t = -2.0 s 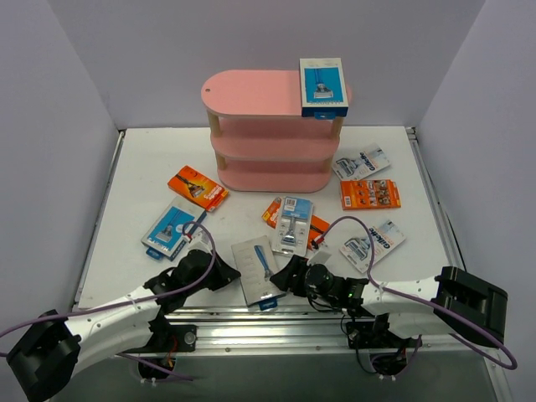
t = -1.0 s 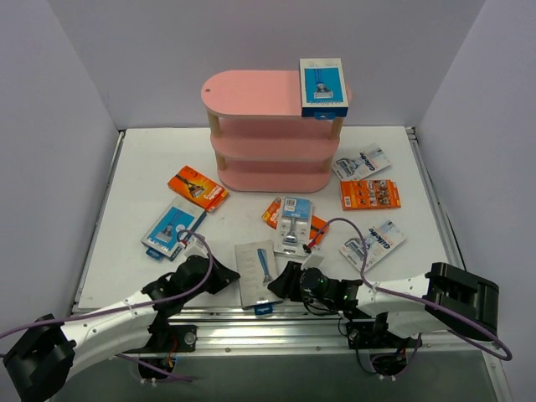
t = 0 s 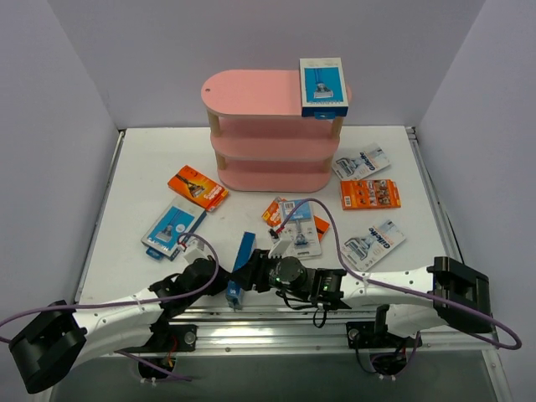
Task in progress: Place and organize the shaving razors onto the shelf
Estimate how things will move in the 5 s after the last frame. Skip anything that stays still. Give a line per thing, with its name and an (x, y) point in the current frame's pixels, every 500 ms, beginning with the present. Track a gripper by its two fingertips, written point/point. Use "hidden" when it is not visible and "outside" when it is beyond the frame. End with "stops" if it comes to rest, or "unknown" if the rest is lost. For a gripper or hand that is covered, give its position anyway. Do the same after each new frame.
blue and white Harry's razor box: (241, 271) (243, 271) (245, 271) (246, 271) (246, 271) (246, 271) (246, 271) (246, 271) (240, 269) (232, 246) (234, 233)
robot's left gripper: (233, 277)/(233, 277) (235, 284)/(236, 284) (228, 287)/(236, 284) (217, 290)/(229, 285) (213, 277)/(229, 272) (223, 262)/(247, 262) (228, 263)/(255, 265) (237, 269)/(261, 273) (233, 270)/(243, 272) (225, 238)/(233, 237) (229, 234)/(234, 233)
robot's right gripper: (230, 275)/(241, 274) (229, 267)/(239, 266) (230, 264)/(241, 264) (233, 262)/(247, 262) (248, 247)/(262, 248) (258, 251)/(273, 253) (276, 253)/(290, 256) (278, 256)/(292, 259) (280, 258)/(294, 262) (264, 260)/(277, 262) (250, 259)/(262, 256)

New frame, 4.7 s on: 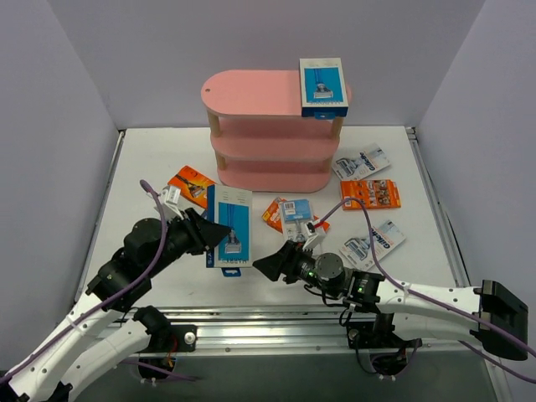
blue and white Harry's razor box: (229, 228) (238, 236) (241, 231) (241, 230) (236, 238) (241, 234) (248, 226) (247, 219) stops
robot's left gripper: (222, 229)/(230, 227) (231, 237)/(237, 235) (234, 231)/(237, 229) (234, 229)/(238, 228) (231, 230)/(241, 227) (220, 235)/(232, 232) (227, 249)/(235, 246) (233, 254)/(238, 249) (237, 252)/(237, 247) stops
robot's right gripper: (254, 262)/(267, 261) (249, 259)/(260, 256) (248, 259)/(256, 256) (254, 258)/(258, 255) (256, 257)/(260, 255) (261, 252)/(265, 251) (265, 245)/(269, 245) (265, 241)/(269, 241) stops

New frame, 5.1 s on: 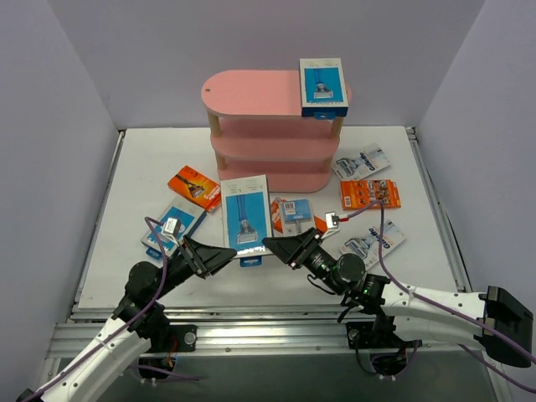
blue and white Harry's razor box: (247, 217) (243, 213) (239, 208) (251, 158) (264, 109) (274, 71) (277, 74) (277, 77) (278, 80) (279, 82) (280, 84)
robot's left gripper: (236, 252)/(236, 249) (231, 255)/(231, 252) (222, 239)/(226, 236) (227, 169)/(234, 166) (240, 109)/(245, 102) (255, 96)/(259, 88) (258, 99)/(262, 91) (259, 102)/(263, 93) (261, 104)/(264, 95) stops
robot's right gripper: (264, 237)/(267, 239) (273, 233)/(278, 236) (286, 244)/(294, 248) (288, 256)/(298, 261) (293, 249)/(307, 255) (303, 238)/(318, 246) stops

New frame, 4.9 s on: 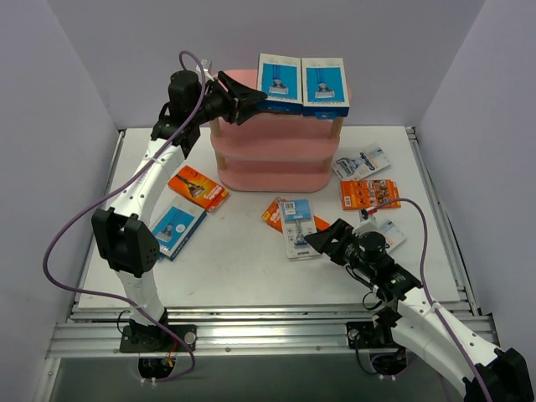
robot's left gripper: (262, 105)/(265, 94) (262, 105)/(266, 91) (260, 107)/(264, 85) (259, 109)/(264, 88) (257, 114)/(264, 91) (259, 115)/(267, 93) (263, 114)/(270, 91) (264, 113)/(271, 90) (261, 114)/(268, 90) (260, 116)/(267, 94) (259, 118)/(267, 96)
robot's right gripper: (306, 237)/(320, 245) (306, 237)/(319, 245) (305, 237)/(319, 246) (306, 238)/(319, 247) (306, 238)/(319, 247) (306, 239)/(319, 247) (306, 242)/(320, 251) (306, 243)/(320, 252) (306, 244)/(320, 253) stops

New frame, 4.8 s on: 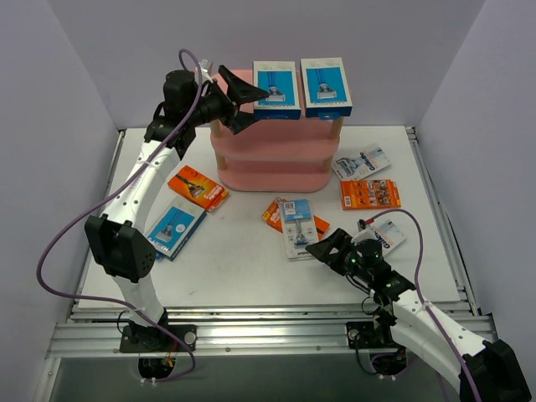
robot's left gripper: (259, 117)/(267, 95) (259, 118)/(267, 97) (257, 121)/(267, 102) (254, 138)/(266, 117) (256, 135)/(267, 116) (257, 135)/(268, 117) (263, 138)/(274, 119) (273, 141)/(284, 123) (261, 127)/(273, 111) (238, 102)/(252, 90) (236, 105)/(254, 92)

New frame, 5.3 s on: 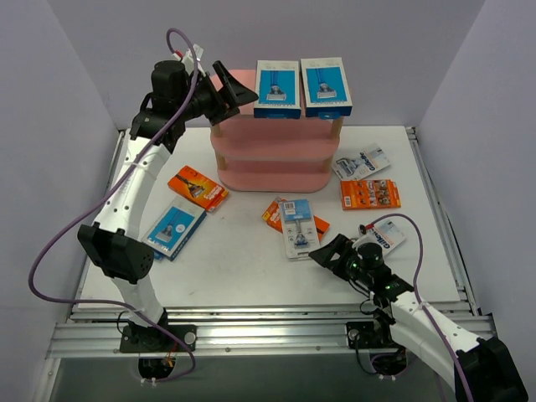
robot's left gripper: (239, 109)/(256, 96) (247, 109)/(264, 96) (254, 110)/(271, 97) (259, 110)/(275, 98) (250, 112)/(267, 100) (185, 142)/(204, 130) (159, 196)/(181, 183) (136, 217)/(155, 198) (140, 233)/(151, 210) (135, 239)/(146, 215) (144, 241)/(157, 220)
robot's right gripper: (310, 254)/(325, 263) (311, 254)/(325, 263) (310, 253)/(325, 263) (310, 253)/(325, 263) (311, 253)/(325, 263) (313, 255)/(329, 263) (314, 249)/(331, 257) (299, 256)/(316, 262) (300, 255)/(317, 258) (304, 263)/(321, 266) (307, 266)/(324, 269)

